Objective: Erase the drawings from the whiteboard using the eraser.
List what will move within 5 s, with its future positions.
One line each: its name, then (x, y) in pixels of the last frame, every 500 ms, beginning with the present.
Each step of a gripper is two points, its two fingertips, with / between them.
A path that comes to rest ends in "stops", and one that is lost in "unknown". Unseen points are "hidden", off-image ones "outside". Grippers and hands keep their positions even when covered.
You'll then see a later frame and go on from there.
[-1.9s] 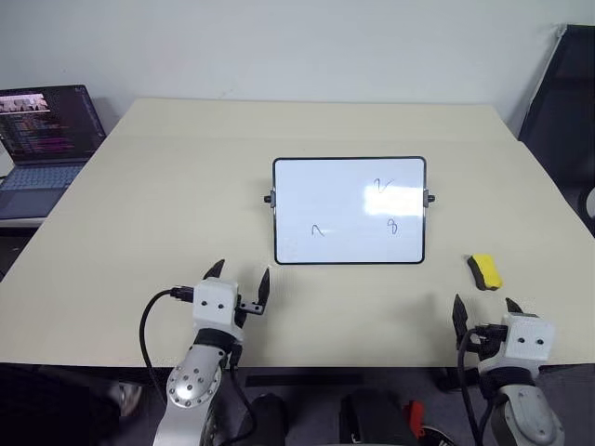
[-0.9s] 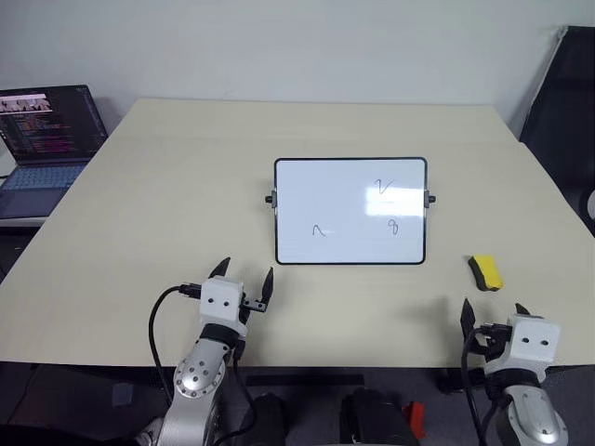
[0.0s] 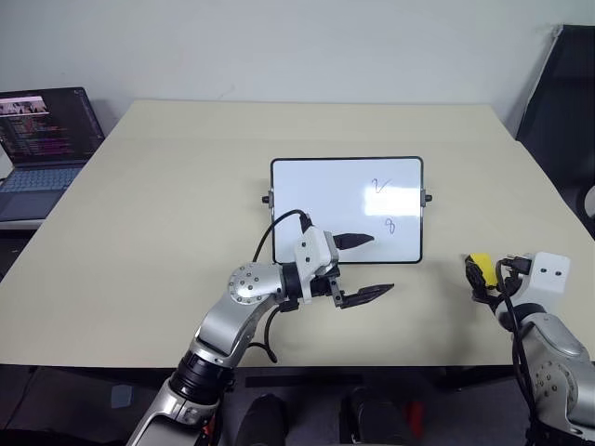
yellow and black eraser: (484, 272) (484, 272) (484, 272) (484, 271) (488, 266) (452, 235) (413, 215) (413, 228) (412, 241) (391, 220) (365, 215)
left gripper: (375, 238)/(394, 284) (375, 248)/(392, 295) (375, 251)/(391, 297) (375, 251)/(390, 297) (372, 246)/(387, 293) (341, 221)/(364, 257) (328, 216)/(353, 247) (329, 219)/(354, 251) (329, 222)/(354, 254) (325, 214)/(352, 244) (324, 206)/(351, 236)
right gripper: (466, 257)/(511, 259) (456, 260)/(500, 258) (456, 264)/(500, 260) (465, 260)/(496, 260) (472, 254)/(500, 255) (436, 225)/(463, 228) (396, 205)/(423, 208) (396, 219)/(422, 220) (395, 233)/(421, 233) (374, 213)/(400, 212) (349, 210)/(373, 208)

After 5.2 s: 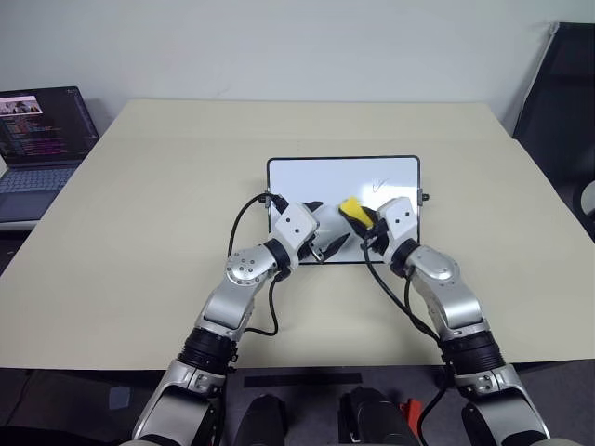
yellow and black eraser: (355, 214) (398, 182) (374, 208) (388, 185) (407, 188) (412, 197) (381, 209) (345, 210) (320, 240) (324, 243) (338, 227)
left gripper: (324, 203)/(351, 233) (319, 201)/(346, 231) (318, 201)/(345, 230) (317, 201)/(344, 231) (318, 203)/(345, 232) (316, 208)/(344, 238) (300, 225)/(331, 253) (271, 255)/(308, 276) (263, 250)/(301, 269) (266, 243)/(304, 265) (270, 235)/(308, 257)
right gripper: (338, 209)/(363, 206) (385, 179)/(409, 176) (360, 205)/(384, 202) (376, 183)/(399, 180) (394, 185)/(418, 182) (398, 193)/(422, 190) (363, 202)/(389, 200) (326, 206)/(352, 202) (309, 243)/(325, 231) (313, 247)/(329, 233) (327, 230)/(344, 217)

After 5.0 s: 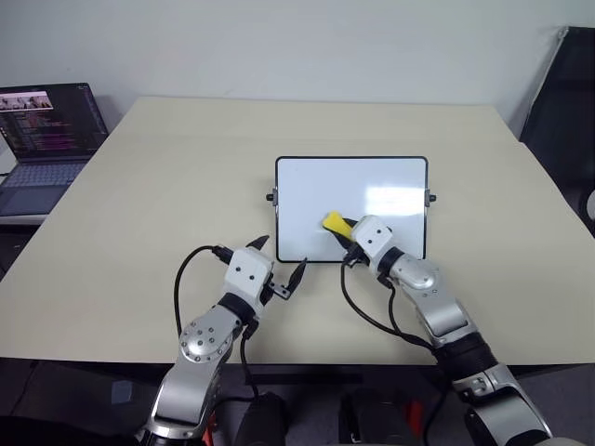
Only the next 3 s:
yellow and black eraser: (338, 227) (400, 237) (462, 253) (481, 264) (478, 268) stops
left gripper: (270, 235)/(308, 257) (309, 232)/(336, 263) (353, 248)/(366, 287) (371, 254)/(378, 297) (370, 253)/(377, 296) (342, 245)/(358, 281) (289, 230)/(324, 251)
right gripper: (327, 230)/(344, 217) (387, 234)/(408, 227) (447, 245)/(472, 243) (464, 254)/(492, 253) (460, 259)/(492, 257) (464, 265)/(508, 263) (478, 271)/(530, 277)

